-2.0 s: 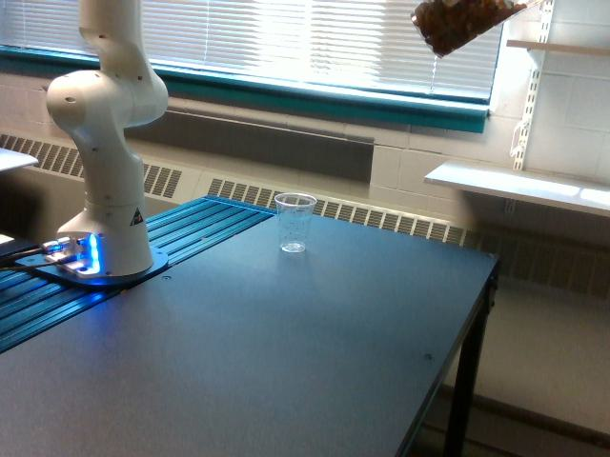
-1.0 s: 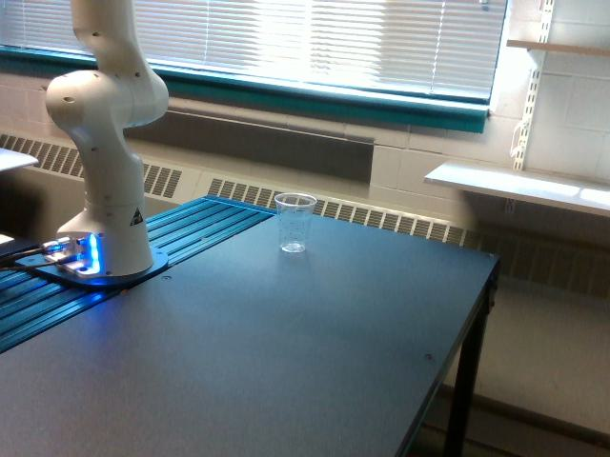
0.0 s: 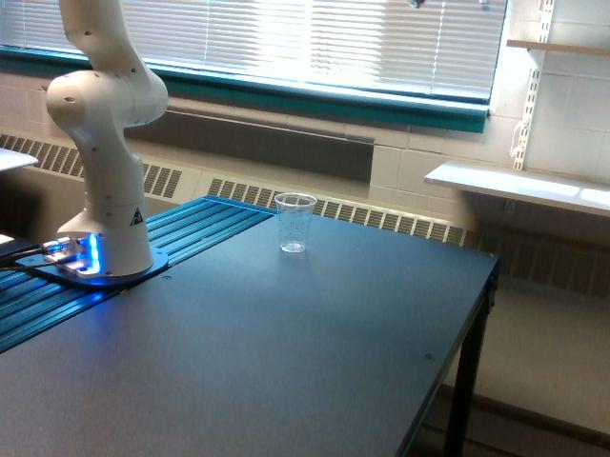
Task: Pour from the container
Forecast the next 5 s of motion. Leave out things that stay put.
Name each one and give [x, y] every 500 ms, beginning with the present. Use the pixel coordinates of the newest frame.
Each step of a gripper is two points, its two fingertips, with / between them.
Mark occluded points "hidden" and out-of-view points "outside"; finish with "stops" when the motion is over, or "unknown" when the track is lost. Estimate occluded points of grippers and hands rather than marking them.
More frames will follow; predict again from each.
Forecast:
clear plastic container: [417, 2] [398, 3] [394, 5] [390, 7] [391, 6] [361, 8] [338, 20] [324, 30] [305, 46] [295, 54] [284, 63]
brown beans: [417, 2] [396, 7] [392, 11] [388, 15] [389, 15] [357, 17] [331, 36] [314, 48] [293, 64] [283, 72] [273, 79]
gripper: outside outside outside [380, 5]/[379, 8] [401, 0]/[399, 3] outside/[366, 1] [335, 27]/[334, 29] [320, 38]/[318, 40] [300, 55]/[298, 56] [290, 65]/[288, 66] [282, 72]/[280, 73]

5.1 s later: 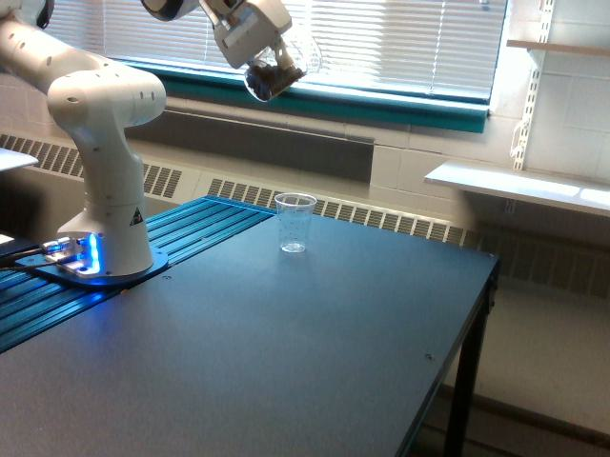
clear plastic container: [282, 65] [283, 70] [284, 74] [281, 73] [274, 68] [277, 79] [283, 96] [286, 109] [285, 117] [283, 123] [282, 131]
brown beans: [271, 81] [273, 87] [274, 91] [272, 89] [265, 82] [268, 93] [272, 110] [274, 123] [273, 131] [272, 137] [270, 143]
gripper: [280, 72]/[278, 74] [278, 72]/[276, 74] [285, 84]/[283, 85] [282, 80]/[280, 81] [274, 72]/[272, 73] [280, 83]/[277, 84] [285, 104]/[282, 105] [287, 115]/[284, 116] [285, 123]/[282, 124] [283, 130]/[281, 130] [282, 137]/[279, 137]

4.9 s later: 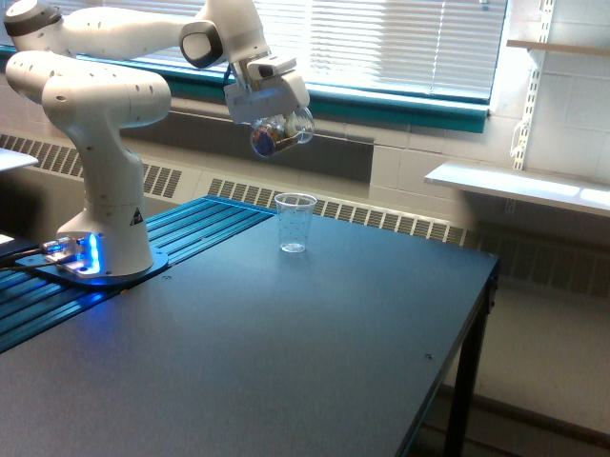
clear plastic container: [282, 129] [281, 136] [277, 144] [274, 149] [271, 155] [270, 159] [268, 162] [267, 164] [267, 166] stops
brown beans: [271, 142] [270, 149] [265, 154] [262, 160] [260, 165] [258, 169] [257, 171] [256, 174] [256, 176] stops
gripper: [282, 136]/[279, 136] [281, 143]/[278, 143] [277, 149]/[274, 150] [273, 156]/[270, 156] [270, 161]/[267, 161] [269, 165]/[266, 165] [267, 167]/[264, 167] [266, 169]/[263, 169] [265, 171]/[262, 171] stops

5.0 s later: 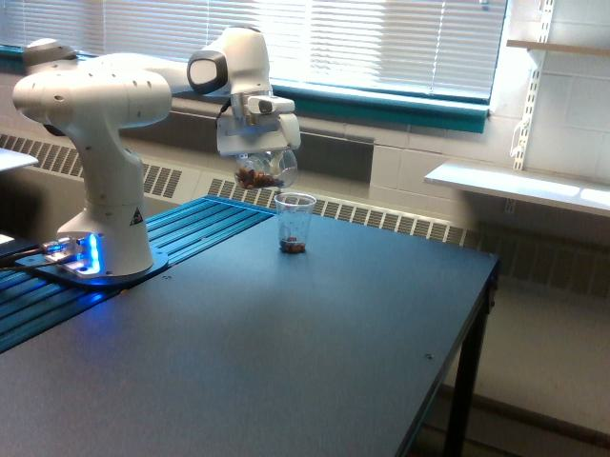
clear plastic container: [266, 169] [271, 165] [273, 163] stops
brown beans: [257, 179] [261, 178] [276, 210] [285, 227] [293, 242] stops
gripper: [265, 174]/[262, 174] [270, 170]/[267, 171] [271, 169]/[268, 170] [274, 167]/[271, 168] stops

